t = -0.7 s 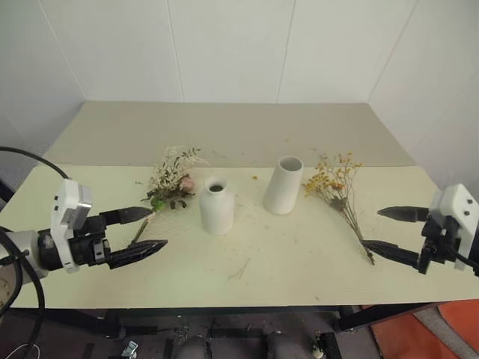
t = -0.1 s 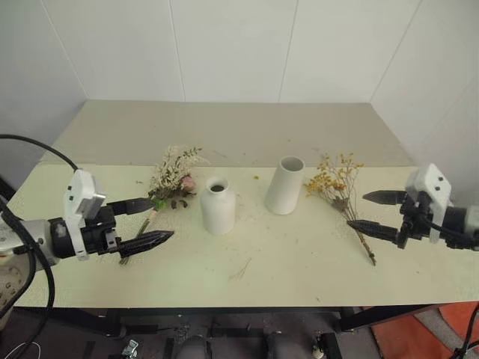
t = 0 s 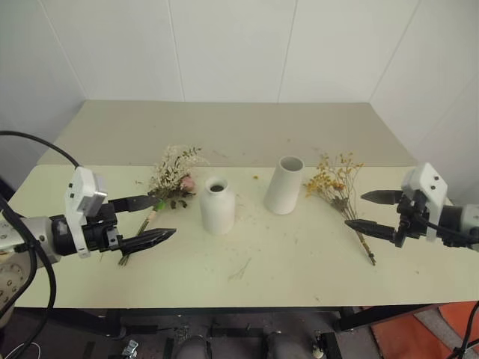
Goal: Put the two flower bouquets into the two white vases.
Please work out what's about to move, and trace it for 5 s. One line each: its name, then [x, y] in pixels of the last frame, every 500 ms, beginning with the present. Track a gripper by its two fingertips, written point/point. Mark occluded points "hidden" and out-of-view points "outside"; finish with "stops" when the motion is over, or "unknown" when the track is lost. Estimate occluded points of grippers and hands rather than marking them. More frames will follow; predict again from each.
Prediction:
yellow dried flower bouquet: [340, 197] [340, 197] [340, 197] [338, 170] [332, 101] [326, 31] [309, 74] [302, 104] [296, 135] stops
left gripper: [160, 200]/[177, 230] [175, 181]/[189, 214] [189, 163]/[202, 198] [194, 155]/[207, 190] [194, 150]/[207, 184] [193, 146]/[208, 177] [183, 150]/[200, 179] [168, 155]/[188, 182] [154, 160]/[177, 185] [141, 190]/[164, 204] [142, 215]/[160, 223]
right gripper: [360, 197]/[344, 222] [356, 196]/[341, 225] [352, 195]/[337, 227] [343, 177]/[332, 203] [326, 129]/[318, 143] [309, 81]/[304, 83] [306, 115]/[295, 120] [316, 139]/[298, 149] [326, 164]/[301, 178] [317, 172]/[301, 197] [305, 178]/[298, 209]

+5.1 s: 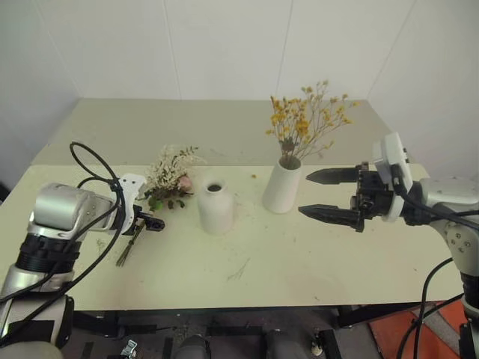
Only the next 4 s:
pink rose bouquet: [165, 192] [156, 189] [145, 72] [176, 31] [219, 47] [230, 60] [239, 97] [240, 116] [239, 121]
left gripper: [142, 218]/[164, 226] [145, 218]/[153, 223] [159, 119]/[166, 122] [191, 91]/[198, 93] [223, 111]/[229, 114] [231, 122]/[237, 125] [229, 142]/[237, 149] [190, 166]/[205, 182] [157, 177]/[174, 200]
right gripper: [305, 178]/[298, 209] [305, 181]/[298, 213] [303, 181]/[295, 211] [302, 183]/[293, 213] [304, 184]/[293, 216] [306, 182]/[294, 214] [307, 182]/[294, 213] [309, 185]/[297, 215] [312, 189]/[300, 217]

